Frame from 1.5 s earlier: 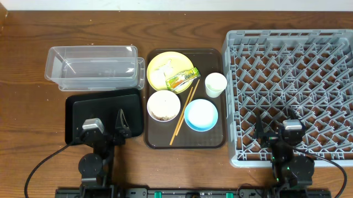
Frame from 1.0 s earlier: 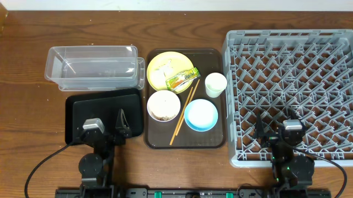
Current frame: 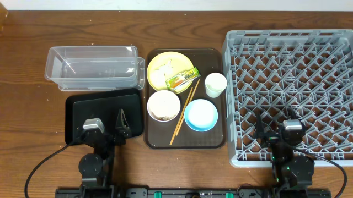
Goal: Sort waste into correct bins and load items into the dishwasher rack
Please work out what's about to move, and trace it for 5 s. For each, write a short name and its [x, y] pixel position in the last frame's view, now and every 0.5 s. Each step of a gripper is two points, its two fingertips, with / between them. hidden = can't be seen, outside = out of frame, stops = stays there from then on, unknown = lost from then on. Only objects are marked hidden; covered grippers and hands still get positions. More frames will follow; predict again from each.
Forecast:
crumpled white tissue: [163, 70] [163, 70] [163, 70] hidden hidden hidden hidden hidden hidden hidden [107, 72]
robot's left gripper: [95, 115]/[121, 111] [95, 116]/[121, 111] [93, 113]/[120, 106] [99, 104]/[126, 97] [113, 66]/[140, 62] [148, 66]/[169, 70] [153, 72]/[169, 76] [160, 75]/[161, 75] [127, 56]/[128, 56] [107, 63]/[120, 56] [156, 58]/[174, 64]
robot's right gripper: [259, 113]/[290, 111] [259, 113]/[290, 112] [261, 103]/[293, 102] [260, 98]/[291, 96] stops

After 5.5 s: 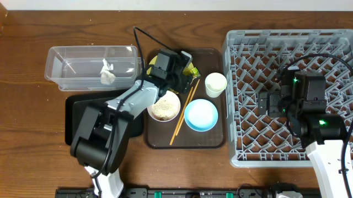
green snack wrapper: [183, 79] hidden hidden hidden [117, 69] [116, 67] stops
pale pink bowl: [164, 106] [164, 106] [164, 106] [164, 106] [164, 106] [164, 106] [164, 106] [162, 105] [160, 105] [158, 105] [139, 104]
pile of rice: [163, 109] [163, 109] [163, 109] [163, 109] [163, 109] [163, 109] [163, 109] hidden hidden hidden [132, 109]
robot's left gripper: [176, 72]/[191, 80] [181, 80]/[183, 80] [156, 55]/[157, 55] [106, 63]/[111, 57] [113, 65]/[130, 52] [160, 85]/[178, 85] [174, 102]/[186, 103] [177, 105]/[182, 105] [178, 105]/[178, 105] [173, 105]/[174, 105] [153, 100]/[153, 100]

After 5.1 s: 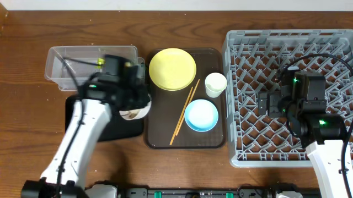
pale pink bowl: [135, 103] [131, 110] [124, 106] [119, 108] [134, 107] [149, 106] [162, 106] [166, 107] stops
pile of rice: [132, 109] [121, 119] stops
robot's left gripper: [148, 100]/[148, 100] [135, 103]/[135, 102] [120, 97]/[120, 97] [112, 97]/[112, 96] [110, 94]/[110, 94] [144, 94]/[144, 94] [177, 110]/[177, 110] [173, 109]/[184, 113] [183, 77]/[198, 83] [190, 74]/[205, 77] [193, 78]/[207, 80]

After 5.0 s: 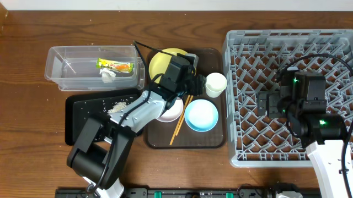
white cup: [216, 85] [213, 87] [210, 89] [203, 83] [201, 81] [199, 80] [202, 82] [203, 80] [214, 73] [247, 70] [282, 90]
robot's left gripper: [193, 78]/[206, 80] [199, 80]/[211, 82] [202, 86]/[203, 87] [184, 62]/[185, 62] [193, 75]/[193, 75] [195, 79]/[195, 79] [198, 82]/[198, 82] [197, 82]/[198, 82] [188, 76]/[192, 74] [147, 78]/[154, 76] [123, 93]/[132, 91]
robot's right gripper: [258, 97]/[289, 95] [258, 97]/[289, 95] [258, 97]/[289, 95] [255, 84]/[285, 80] [212, 108]/[223, 89] [205, 98]/[213, 71] [203, 96]/[209, 72] [204, 93]/[207, 76] [211, 83]/[219, 71] [246, 79]/[259, 74] [291, 102]/[308, 106]

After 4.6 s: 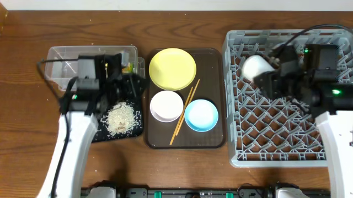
white cup: [258, 70] [290, 98] [300, 111] [294, 115] [296, 115] [296, 115] [296, 115] [296, 115] hidden [296, 115] [296, 115]
light blue bowl: [201, 115] [201, 115] [201, 115] [201, 115] [201, 115] [201, 115] [201, 115] [204, 103] [212, 63] hidden hidden
robot's left gripper: [138, 84]/[145, 83] [122, 93]/[131, 91] [121, 93]/[131, 91] [119, 95]/[133, 92] [114, 109]/[127, 105] [107, 112]/[121, 107] stops
robot's right gripper: [257, 80]/[273, 76] [298, 105]/[315, 111] [294, 111]/[311, 118] [284, 107]/[310, 118] [240, 78]/[265, 71] [200, 104]/[212, 88] [205, 108]/[209, 103] [213, 101]/[213, 101] [247, 35]/[247, 35] [280, 27]/[280, 27] [272, 36]/[272, 36]

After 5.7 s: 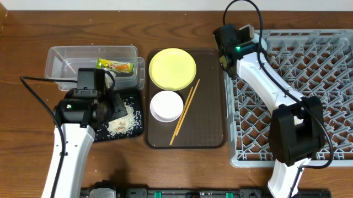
pale pink bowl: [167, 106] [167, 106] [167, 106] [167, 107] [173, 104] [203, 74] [273, 33] [303, 43] [287, 48] [282, 64] [279, 74]
light blue bowl: [252, 46] [248, 51] [245, 57] [242, 62] stops
wooden chopstick: [181, 116] [181, 116] [181, 116] [182, 116] [185, 117] [189, 117] stops
wooden chopstick: [188, 107] [188, 107] [188, 107] [188, 107] [194, 109] [208, 114] [215, 115] stops
robot's right gripper: [258, 57]/[265, 55] [239, 55]/[260, 52] [190, 80]/[207, 75] [179, 102]/[189, 98] [184, 101]/[184, 101] [220, 57]/[220, 57] [308, 27]/[308, 27] [313, 40]/[313, 40] [291, 44]/[291, 44] [267, 61]/[281, 58] [236, 61]/[253, 60]

